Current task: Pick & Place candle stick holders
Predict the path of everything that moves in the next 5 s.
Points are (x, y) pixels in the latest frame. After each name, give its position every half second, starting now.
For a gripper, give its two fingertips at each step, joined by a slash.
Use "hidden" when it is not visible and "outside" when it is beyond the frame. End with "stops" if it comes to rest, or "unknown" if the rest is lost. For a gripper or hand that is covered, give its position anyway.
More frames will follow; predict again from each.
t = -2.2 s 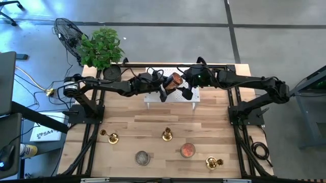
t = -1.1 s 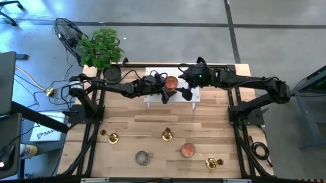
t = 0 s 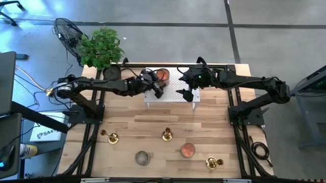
robot's left gripper: (158, 75)/(166, 84) (151, 75)/(159, 84) (147, 74)/(156, 84) (140, 85)/(147, 97) (132, 97)/(136, 112) (129, 99)/(132, 113) (127, 95)/(131, 110) (124, 97)/(125, 112) (118, 103)/(118, 117) (108, 97)/(111, 109) (101, 109)/(109, 117)
robot's right gripper: (175, 91)/(178, 80) (175, 93)/(177, 82) (175, 98)/(176, 87) (174, 107)/(175, 95) (176, 118)/(176, 105) (174, 119)/(175, 105) (173, 119)/(175, 106) stops

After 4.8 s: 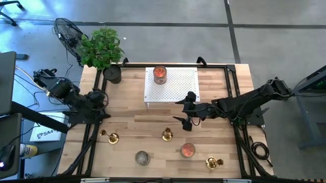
robot's left gripper: (106, 107)/(111, 116) (99, 112)/(108, 120) (97, 118)/(107, 126) (101, 121)/(110, 130) (101, 122)/(111, 130) (98, 125)/(109, 133) (97, 127)/(108, 134) (98, 127)/(109, 134) (100, 128)/(110, 135) stops

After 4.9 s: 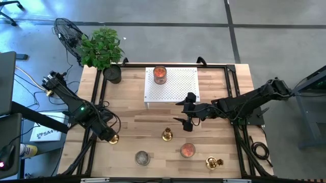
tall brass candlestick holder: (110, 137) (110, 137) (110, 137) (110, 137) (109, 138) (101, 143) (98, 145) (100, 143) stops
robot's left gripper: (100, 127)/(111, 136) (102, 129)/(110, 135) (103, 133)/(107, 135) (104, 133)/(107, 136) (106, 131)/(109, 134) (107, 131)/(108, 131) (110, 129)/(110, 129) (115, 119)/(115, 119) (117, 115)/(118, 117) (114, 115)/(120, 123) (111, 118)/(114, 130)

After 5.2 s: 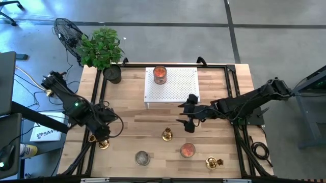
robot's left gripper: (108, 119)/(111, 131) (99, 126)/(100, 138) (91, 132)/(96, 143) (85, 135)/(95, 143) (88, 138)/(96, 148) (86, 137)/(95, 146) (88, 136)/(95, 146) (89, 135)/(98, 144) (84, 135)/(93, 144) (87, 134)/(96, 143) (87, 134)/(96, 143)

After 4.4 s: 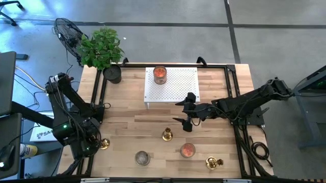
tall brass candlestick holder: (100, 142) (100, 142) (100, 142) (100, 142) (100, 142) (100, 142) (100, 142) (100, 143) (108, 141) (118, 134) (129, 125)
robot's left gripper: (87, 134)/(96, 143) (87, 133)/(96, 143) (89, 133)/(97, 142) (89, 134)/(97, 143) (89, 135)/(97, 144) (91, 135)/(97, 142) (92, 137)/(96, 140) (93, 138)/(96, 142) (98, 137)/(101, 141) (105, 130)/(108, 134) (119, 117)/(121, 121)
robot's right gripper: (172, 118)/(174, 105) (172, 118)/(174, 105) (172, 118)/(174, 105) (172, 118)/(174, 105) (172, 118)/(174, 105) (172, 118)/(175, 105) (172, 118)/(175, 105) (172, 120)/(174, 107) (172, 126)/(171, 113) (164, 133)/(160, 119) (154, 134)/(151, 121)

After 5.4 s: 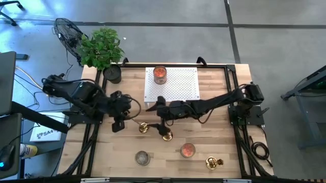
tall brass candlestick holder: (138, 124) (141, 122) (141, 123) (142, 122) (143, 120) (145, 127) (175, 105) (204, 83) (230, 66) (216, 79) (202, 73)
robot's left gripper: (130, 113)/(131, 118) (137, 112)/(138, 117) (137, 113)/(137, 118) (137, 113)/(138, 118) (140, 111)/(140, 117) (141, 102)/(142, 112) (133, 95)/(135, 106) (129, 94)/(132, 104) (123, 91)/(127, 100) (132, 97)/(135, 106) (134, 99)/(137, 108)
robot's right gripper: (146, 125)/(146, 112) (138, 133)/(136, 120) (138, 126)/(138, 125) (140, 126)/(140, 125) (141, 124)/(141, 124) (144, 125)/(144, 124) (158, 115)/(158, 115) (196, 89)/(196, 89) (227, 64)/(227, 64) (209, 79)/(209, 79) (197, 73)/(197, 72)

